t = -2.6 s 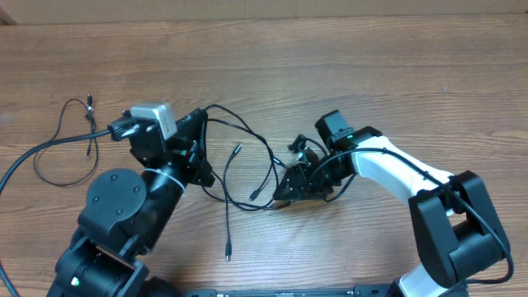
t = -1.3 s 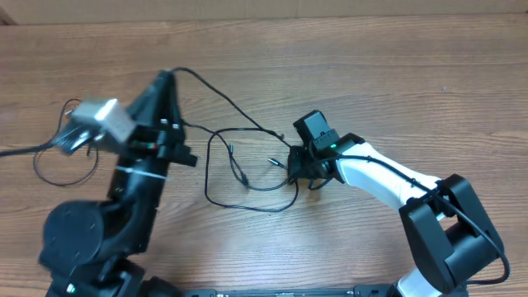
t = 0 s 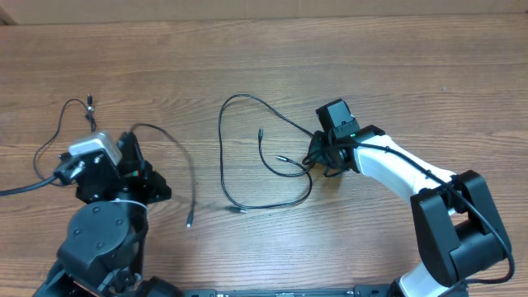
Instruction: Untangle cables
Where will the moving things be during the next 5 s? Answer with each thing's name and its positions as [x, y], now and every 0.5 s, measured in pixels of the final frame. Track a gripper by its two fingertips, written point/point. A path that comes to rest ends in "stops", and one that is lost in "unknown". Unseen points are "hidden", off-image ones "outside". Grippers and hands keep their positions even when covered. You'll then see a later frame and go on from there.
black cable with dark plugs: [171, 176] [151, 143] [131, 111] [116, 96] [115, 139] [109, 139] [99, 139] [92, 139] stops
robot's left gripper: [134, 137]/[134, 137] [163, 165]/[163, 165] [167, 105]/[167, 105] [79, 60]/[79, 60] [72, 137]/[72, 137] [52, 151]/[82, 119] [99, 129]/[133, 104] [137, 140]/[171, 127] [149, 137]/[169, 130] [163, 136]/[164, 136] [140, 109]/[142, 109]

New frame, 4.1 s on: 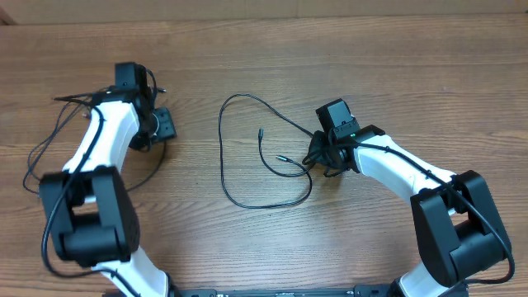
robot's left gripper: [152, 142]/[172, 135] [158, 129]/[159, 129] [135, 108]/[139, 108] [133, 112]/[142, 110] [176, 115]/[190, 111] [216, 125]/[229, 123] [223, 120]/[252, 119] [230, 136]/[264, 136] [225, 159]/[260, 159] [229, 153]/[263, 150] [251, 150]/[284, 148]
robot's right gripper: [317, 153]/[322, 154] [317, 153]/[322, 154] [317, 152]/[322, 154] [317, 152]/[322, 154] [315, 151]/[323, 154] [306, 131]/[339, 143] [336, 129]/[370, 145] stops

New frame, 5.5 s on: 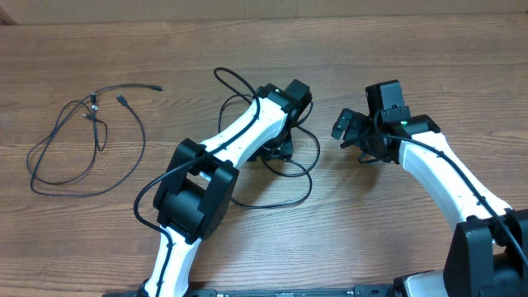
robot's left gripper: [253, 158]/[274, 157] [252, 164]/[271, 163] [253, 163]/[271, 162] [253, 163]/[271, 162] [253, 163]/[271, 162] [240, 167]/[260, 167] [235, 169]/[257, 170] [238, 170]/[253, 171] [240, 171]/[249, 172] [235, 172]/[243, 172] [233, 172]/[244, 172]

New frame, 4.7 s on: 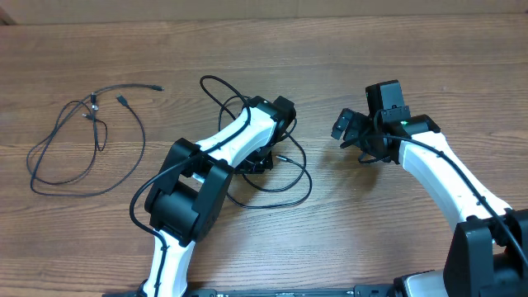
robot's left gripper: [235, 172]/[243, 172] [233, 172]/[245, 172] [233, 172]/[245, 171] [235, 172]/[244, 171] [235, 177]/[243, 176] [236, 181]/[236, 181] [235, 183]/[236, 183] [220, 180]/[239, 180] [211, 181]/[242, 180] [209, 184]/[243, 182] [207, 184]/[243, 182]

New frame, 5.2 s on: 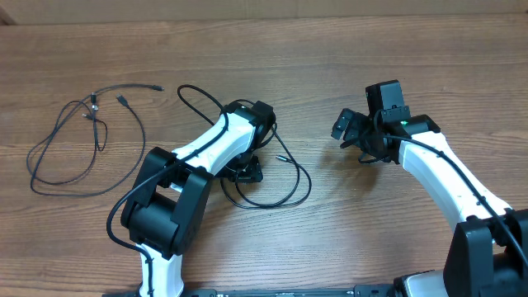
robot's left gripper: [207, 184]/[243, 182] [215, 185]/[252, 184] [227, 186]/[263, 185] [230, 187]/[267, 185] [230, 186]/[267, 185] [232, 182]/[260, 181] [227, 188]/[253, 184] [232, 201]/[252, 193] [257, 199]/[257, 198] [231, 182]/[231, 182] [225, 159]/[225, 159]

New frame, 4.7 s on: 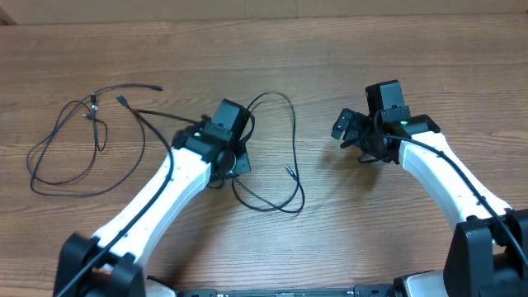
black cable with silver-tipped plugs: [264, 161] [262, 162] [259, 164] [256, 165] [256, 166] [252, 166] [245, 165] [239, 164] [210, 148] [173, 126] [145, 113]
robot's left gripper: [230, 167]/[230, 167] [219, 166]/[230, 164] [242, 179]/[263, 190] [264, 202]/[275, 222] [253, 206]/[262, 224] [257, 207]/[265, 224] [258, 203]/[268, 226] [264, 213]/[264, 213] [267, 176]/[267, 177] [209, 86]/[209, 86] [95, 119]/[95, 119]

